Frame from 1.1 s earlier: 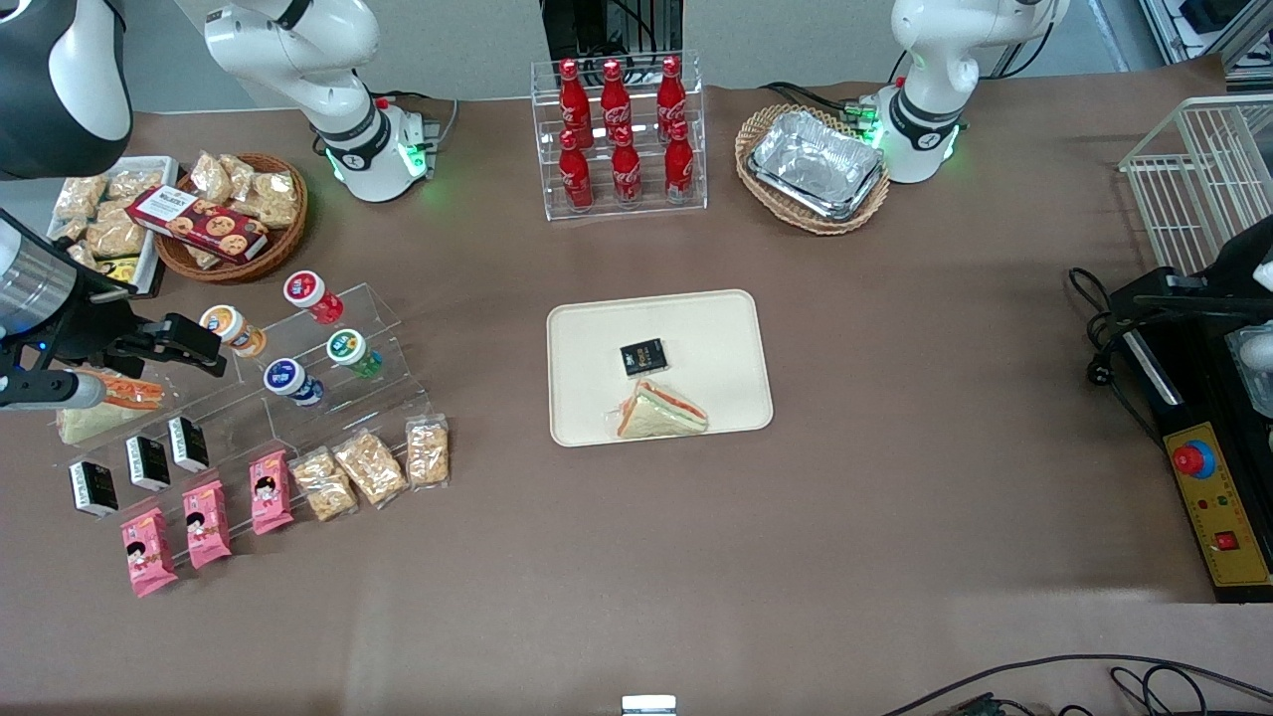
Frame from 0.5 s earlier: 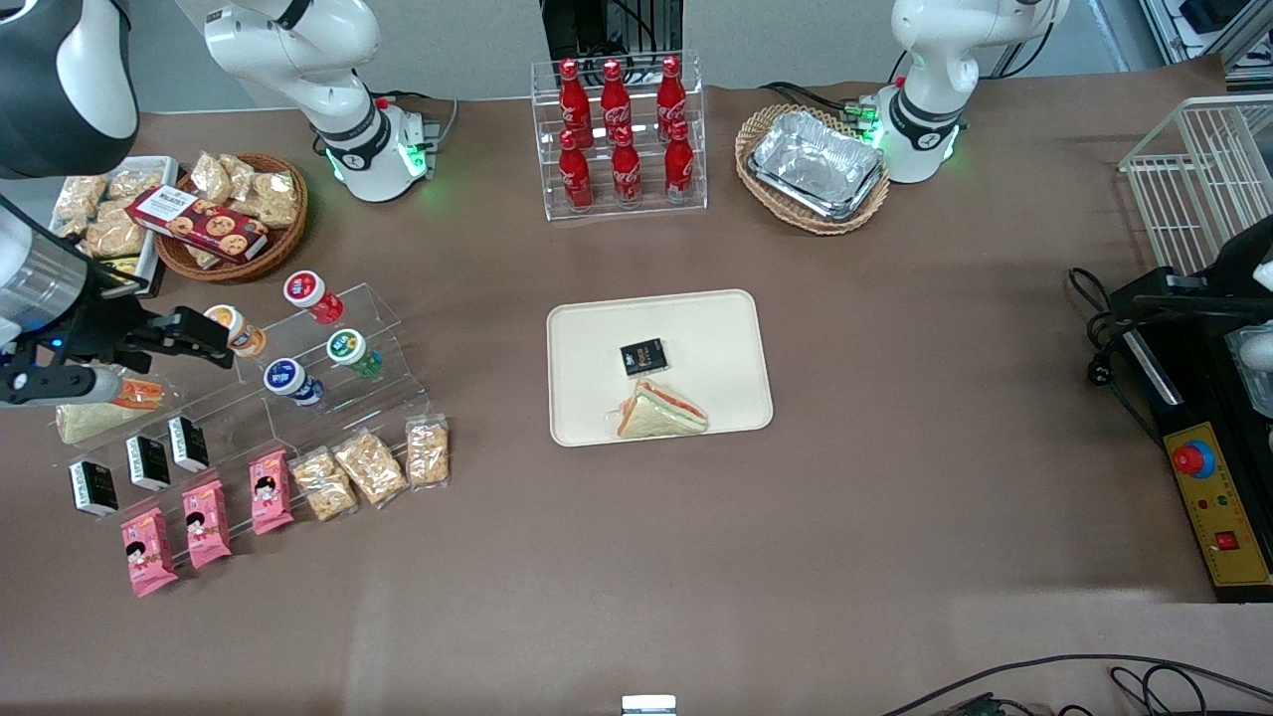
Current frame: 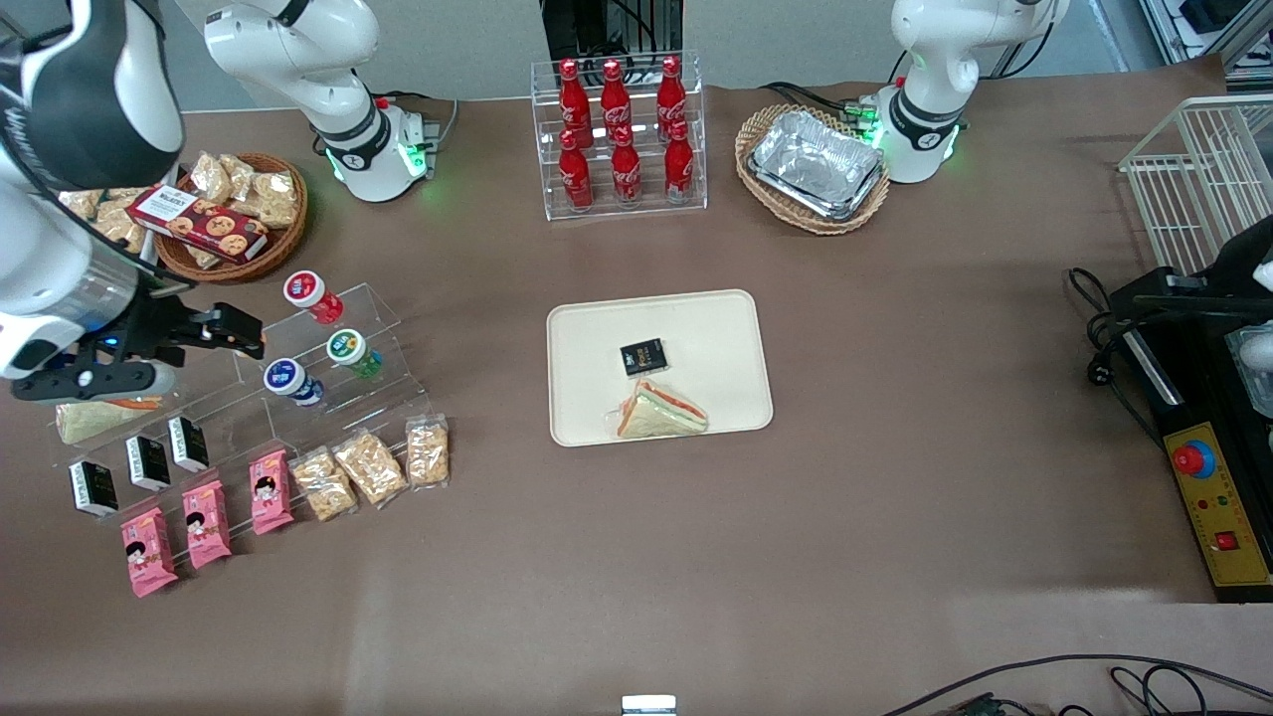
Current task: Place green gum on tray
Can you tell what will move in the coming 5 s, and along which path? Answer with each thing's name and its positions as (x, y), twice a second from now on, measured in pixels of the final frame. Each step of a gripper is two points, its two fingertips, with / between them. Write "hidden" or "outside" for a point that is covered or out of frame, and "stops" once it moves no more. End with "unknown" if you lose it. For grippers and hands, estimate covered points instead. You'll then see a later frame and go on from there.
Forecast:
green gum bottle with white lid: (352, 352) (352, 352) (352, 352) (352, 352) (352, 352) (352, 352) (352, 352) (341, 347) (328, 340) (314, 333) (377, 319)
gripper: (188, 360)/(260, 353) (241, 349)/(307, 340) (276, 352)/(336, 343) (298, 353)/(354, 344) (312, 353)/(367, 347) (329, 361)/(382, 355) (331, 361)/(380, 354) (343, 359)/(373, 354) (327, 358)/(357, 354) (298, 341)/(331, 337) (350, 327)/(384, 326)

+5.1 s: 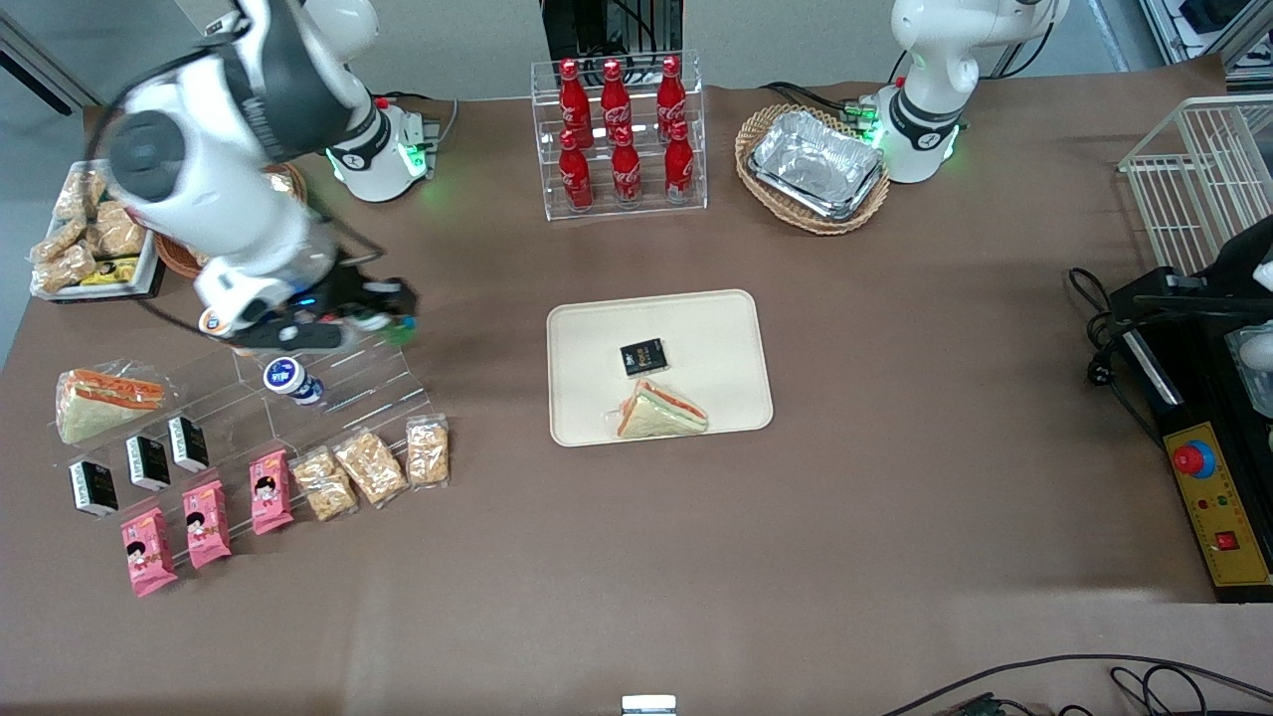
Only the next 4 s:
green gum bottle with white lid: (388, 316) (501, 323) (555, 347) (569, 352) stops
gripper: (371, 321)/(405, 321) (486, 315)/(517, 321) (543, 339)/(570, 347) (561, 345)/(586, 353) (556, 345)/(595, 358) (554, 343)/(600, 360) (546, 327)/(598, 345) (470, 296)/(537, 308) (262, 332)/(335, 335)

